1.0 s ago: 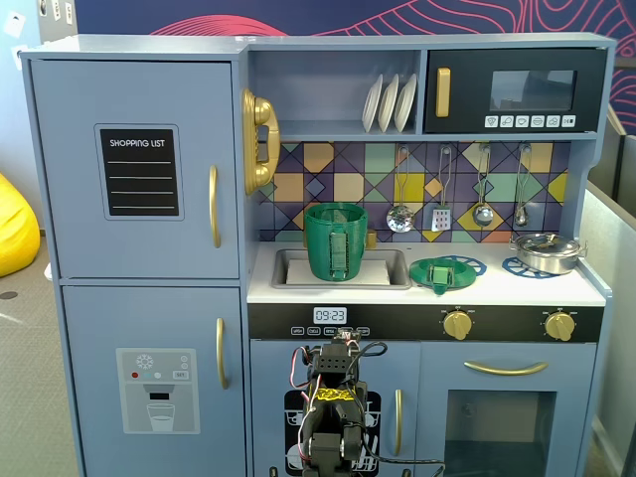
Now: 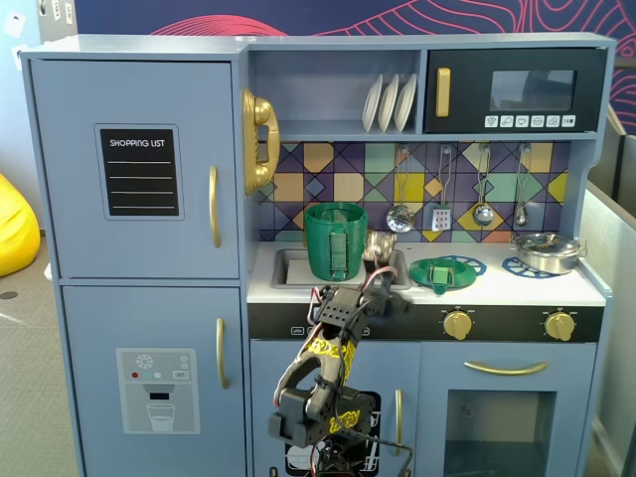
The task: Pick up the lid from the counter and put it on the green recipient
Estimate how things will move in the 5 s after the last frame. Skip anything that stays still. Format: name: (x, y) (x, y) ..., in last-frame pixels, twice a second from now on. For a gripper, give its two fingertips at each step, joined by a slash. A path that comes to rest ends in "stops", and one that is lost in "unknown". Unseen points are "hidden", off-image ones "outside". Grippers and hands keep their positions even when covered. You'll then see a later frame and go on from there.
green lid: (442, 274) (442, 274) (442, 274) (442, 274) (433, 245) (397, 199) (358, 194) (342, 204) (337, 209) stops
black robot gripper: (390, 296)/(408, 303) (423, 283)/(445, 282) (437, 282)/(458, 281) (436, 278)/(449, 278) (427, 249)/(438, 249) (393, 209)/(406, 208) (355, 201)/(368, 201) (341, 208)/(353, 208) (335, 212)/(357, 214) (332, 212)/(369, 218) (330, 264)/(370, 271)

